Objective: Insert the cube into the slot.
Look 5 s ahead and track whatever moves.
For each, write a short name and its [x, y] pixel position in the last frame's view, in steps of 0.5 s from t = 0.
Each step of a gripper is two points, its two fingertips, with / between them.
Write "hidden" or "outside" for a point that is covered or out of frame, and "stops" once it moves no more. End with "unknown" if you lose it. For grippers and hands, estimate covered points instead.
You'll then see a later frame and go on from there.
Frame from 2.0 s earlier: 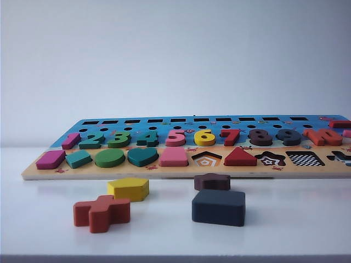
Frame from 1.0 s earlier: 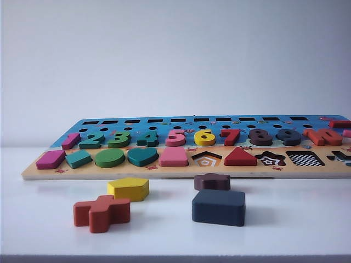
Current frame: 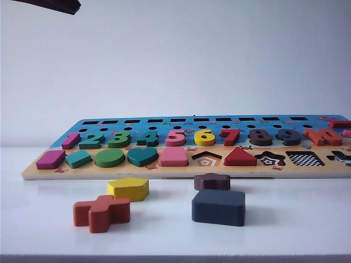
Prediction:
robot's left gripper: [63, 15]/[63, 15] [63, 15]/[63, 15] [63, 15]/[63, 15] [65, 25]/[65, 25] [69, 20]/[69, 20] stops
robot's right gripper: outside outside outside [326, 11]/[336, 32] [277, 66]/[280, 85] [229, 116]/[242, 127] [195, 156]/[214, 153] [196, 183]/[216, 173] [191, 198]/[212, 184] [193, 219]/[214, 200] [196, 215]/[212, 199]

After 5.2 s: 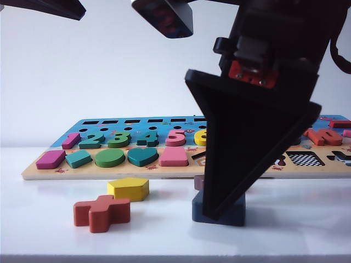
dark blue square block: [219, 207] [219, 207] [219, 194] [228, 140] [271, 95] [302, 102] [306, 106] [311, 110] [322, 122] [313, 111] [309, 97]
robot's right gripper: [197, 214]/[212, 200] [198, 217]/[211, 204] [199, 214]/[210, 203] [201, 149]/[217, 150] [250, 96]/[271, 103] [282, 103]/[304, 110] [282, 125]/[305, 132] [293, 110]/[317, 116] [300, 122]/[323, 130] [292, 131]/[314, 138] [291, 101]/[313, 106]

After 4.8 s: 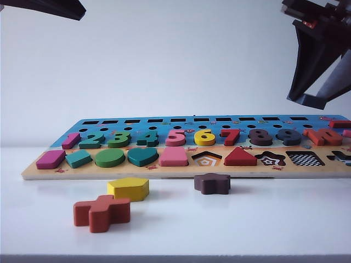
dark blue square block: [307, 100] [312, 92] [311, 104] [310, 131] [304, 144] [308, 147] [307, 149] [307, 152] [313, 162] [327, 176] [331, 180]
robot's right gripper: [288, 102]/[310, 107] [293, 96]/[315, 101] [289, 96]/[314, 101] [284, 134]/[311, 139] [281, 147]/[307, 151] [286, 152]/[312, 155] [285, 154]/[312, 157] [285, 155]/[311, 157] [282, 157]/[315, 160] [278, 145]/[317, 151] [300, 146]/[345, 153]

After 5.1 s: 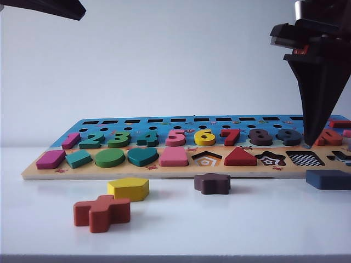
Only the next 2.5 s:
robot's right gripper: [300, 146]/[345, 153] [276, 134]/[317, 144] [297, 150]/[339, 163] [308, 96]/[345, 114] [343, 82]/outside outside

